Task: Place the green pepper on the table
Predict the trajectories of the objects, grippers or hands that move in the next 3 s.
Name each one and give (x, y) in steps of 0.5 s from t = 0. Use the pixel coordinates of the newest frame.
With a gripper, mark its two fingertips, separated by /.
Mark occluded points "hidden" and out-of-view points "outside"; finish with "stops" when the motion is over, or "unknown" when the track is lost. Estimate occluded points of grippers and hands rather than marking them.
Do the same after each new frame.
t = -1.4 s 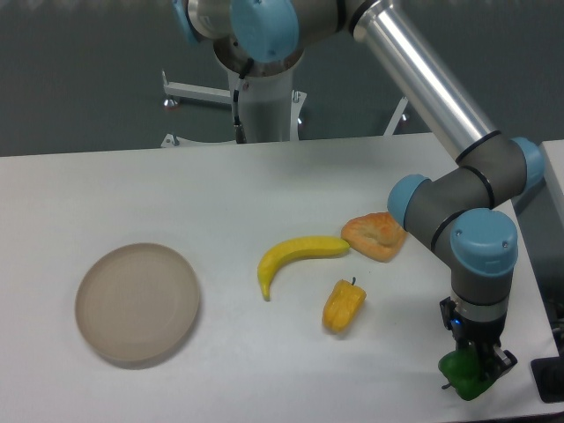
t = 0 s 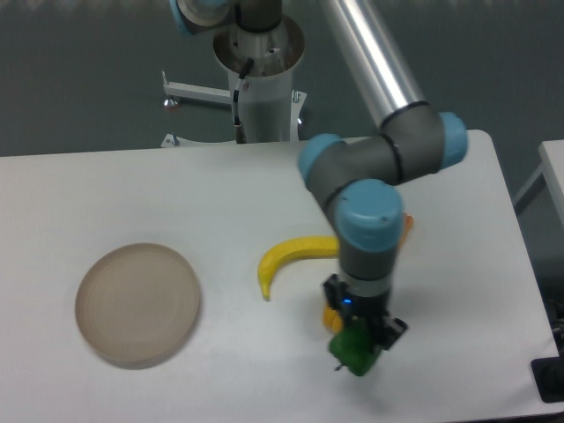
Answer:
green pepper: (354, 345) (291, 344) (258, 343) (255, 343) (257, 344) stops
gripper: (372, 343)/(357, 331) (298, 337)/(281, 329) (265, 338)/(247, 331) (269, 340)/(251, 334) (269, 341)/(250, 335) (294, 341)/(251, 327) (354, 328)/(306, 309)

